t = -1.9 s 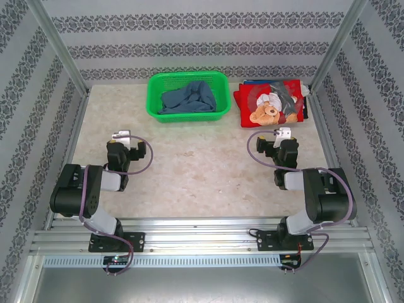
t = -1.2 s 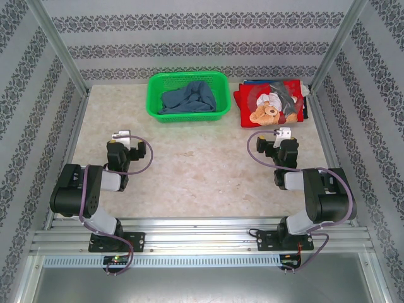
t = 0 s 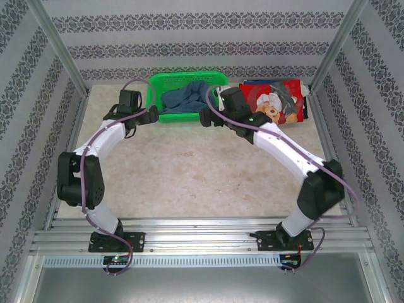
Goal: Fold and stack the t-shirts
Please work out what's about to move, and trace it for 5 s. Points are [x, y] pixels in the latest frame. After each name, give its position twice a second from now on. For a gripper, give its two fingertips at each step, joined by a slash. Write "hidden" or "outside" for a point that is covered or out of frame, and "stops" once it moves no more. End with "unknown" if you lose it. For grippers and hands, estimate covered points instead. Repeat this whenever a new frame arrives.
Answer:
green plastic basket: [188, 97] [188, 97] [187, 98] [187, 103] [188, 108] [191, 112] [180, 113] [133, 117] [121, 120] [119, 121] [118, 120]
blue-grey t-shirt: [190, 99] [190, 99] [189, 100] [189, 106] [189, 113] [190, 118] [188, 120] [199, 118] [215, 131] [232, 150] [234, 155]
robot's left gripper: [136, 116]/[156, 111] [146, 114]/[159, 109] [150, 113]/[159, 109] [150, 116]/[156, 113] [149, 122]/[153, 120] [150, 123]/[153, 121] [141, 123]/[143, 121] [103, 142]/[103, 140] [100, 160]/[101, 144] [137, 122]/[150, 113] [165, 133]/[171, 131]
robot's right gripper: [203, 115]/[225, 110] [200, 100]/[219, 99] [194, 101]/[211, 102] [199, 101]/[203, 102] [194, 102]/[205, 104] [193, 123]/[203, 123] [197, 116]/[197, 116] [228, 88]/[228, 88] [242, 112]/[243, 112] [238, 126]/[239, 126] [236, 131]/[237, 131]

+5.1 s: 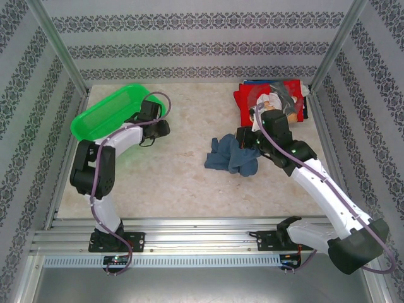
green plastic basket: [117, 119] [103, 115] [98, 114] [94, 114] stops
blue-grey t-shirt: [234, 155] [233, 157] [216, 152] [204, 149] [210, 153] [216, 157] [218, 159] [218, 159] [214, 151] [205, 120] [194, 124]
robot's left gripper: [163, 130]/[169, 128] [148, 116]/[155, 114] [138, 112]/[148, 109] [158, 125]/[172, 123] [185, 140]/[200, 144] [193, 148]/[204, 153] [198, 153]/[206, 157] [204, 157]/[206, 158] [211, 143]/[211, 143] [208, 63]/[208, 63] [201, 73]/[201, 73]
robot's right gripper: [235, 133]/[236, 133] [227, 139]/[228, 139] [213, 141]/[213, 141] [226, 124]/[227, 124] [242, 143]/[256, 147] [236, 161]/[255, 163] [236, 164]/[255, 165] [236, 164]/[255, 165] [236, 164]/[255, 165] [216, 175]/[233, 174] [203, 143]/[221, 144]

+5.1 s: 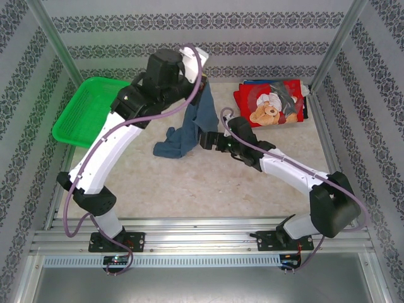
blue-grey t-shirt: [191, 126] [192, 124] [189, 115] [181, 128] [176, 134] [175, 133] [174, 131] [175, 131] [179, 136] [179, 136] [187, 130]
robot's left gripper: [207, 77]/[207, 77] [221, 88]/[221, 88] [165, 85]/[165, 85] [141, 100]/[141, 100] [143, 100]/[143, 100] [138, 97]/[138, 97] [130, 100]/[130, 100] [126, 110]/[126, 110] [131, 118]/[131, 118] [131, 119]/[131, 119] [129, 110]/[129, 110]
robot's right gripper: [201, 140]/[219, 141] [217, 92]/[235, 99] [191, 80]/[207, 87] [197, 140]/[213, 143] [170, 167]/[185, 166] [157, 164]/[172, 163] [169, 159]/[171, 159] [207, 157]/[212, 157] [202, 158]/[213, 159] [194, 161]/[204, 160] [214, 146]/[214, 146]

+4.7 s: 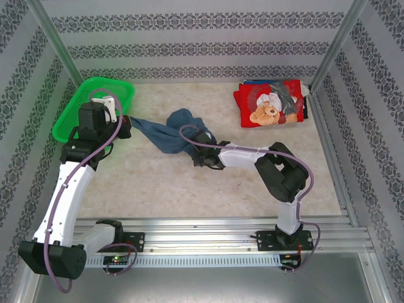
blue-grey t-shirt: [179, 136] [192, 127] [197, 117] [200, 123] [202, 131] [198, 138] [192, 133] [189, 144] [186, 155] [192, 155] [194, 153]
robot's left gripper: [131, 119]/[131, 119] [110, 80]/[110, 80] [83, 56]/[83, 56] [73, 65]/[73, 65] [101, 98]/[101, 97] [101, 109]/[101, 109] [76, 99]/[77, 99] [61, 102]/[62, 102] [54, 107]/[54, 107] [84, 114]/[84, 114] [104, 104]/[104, 104]
robot's right gripper: [196, 159]/[199, 158] [244, 112]/[245, 112] [304, 90]/[304, 91] [304, 92]/[305, 92] [296, 93]/[297, 94] [274, 102]/[275, 102] [283, 101]/[284, 100] [285, 106]/[285, 106] [284, 114]/[284, 114] [271, 113]/[272, 113] [261, 103]/[261, 103]

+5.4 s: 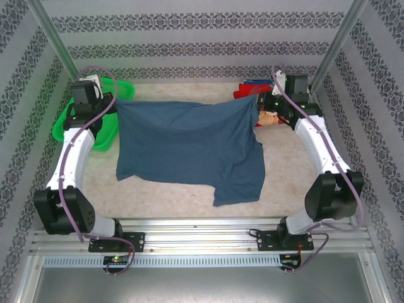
blue-grey t-shirt: [193, 148] [193, 145] [198, 137] [198, 144] [198, 151] [199, 158] [200, 160] [200, 162] stops
robot's left gripper: [111, 96]/[111, 96] [119, 94]/[119, 94] [133, 85]/[133, 85] [126, 88]/[126, 88] [132, 153]/[132, 153] [123, 178]/[134, 170] [131, 165]/[144, 158] [130, 159]/[143, 153] stops
robot's right gripper: [258, 98]/[258, 98] [256, 95]/[256, 95] [255, 90]/[255, 90] [258, 100]/[259, 100] [255, 156]/[255, 156] [251, 173]/[264, 176] [239, 157]/[249, 160] [235, 178]/[243, 179] [252, 142]/[262, 146] [247, 142]/[253, 144] [249, 140]/[252, 142]

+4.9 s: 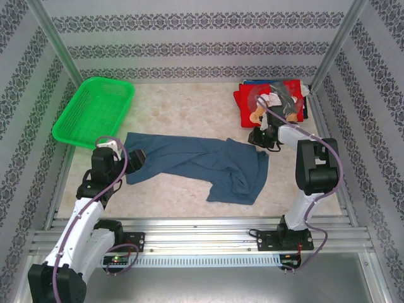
robot's left gripper: [129, 158]/[144, 153] [128, 158]/[144, 153] [128, 159]/[143, 153] [128, 159]/[144, 153] [128, 172]/[141, 165] [132, 183]/[142, 178] [137, 179]/[138, 179] [132, 137]/[132, 137] [131, 144]/[131, 144] [135, 157]/[135, 157] [136, 158]/[136, 158]
robot's right gripper: [249, 141]/[252, 142] [246, 141]/[254, 143] [249, 142]/[251, 142] [251, 127]/[251, 127] [255, 125]/[256, 125] [254, 128]/[254, 128] [253, 129]/[253, 129] [256, 129]/[257, 128] [241, 138]/[242, 138] [214, 170]/[224, 167] [224, 176]/[235, 174]

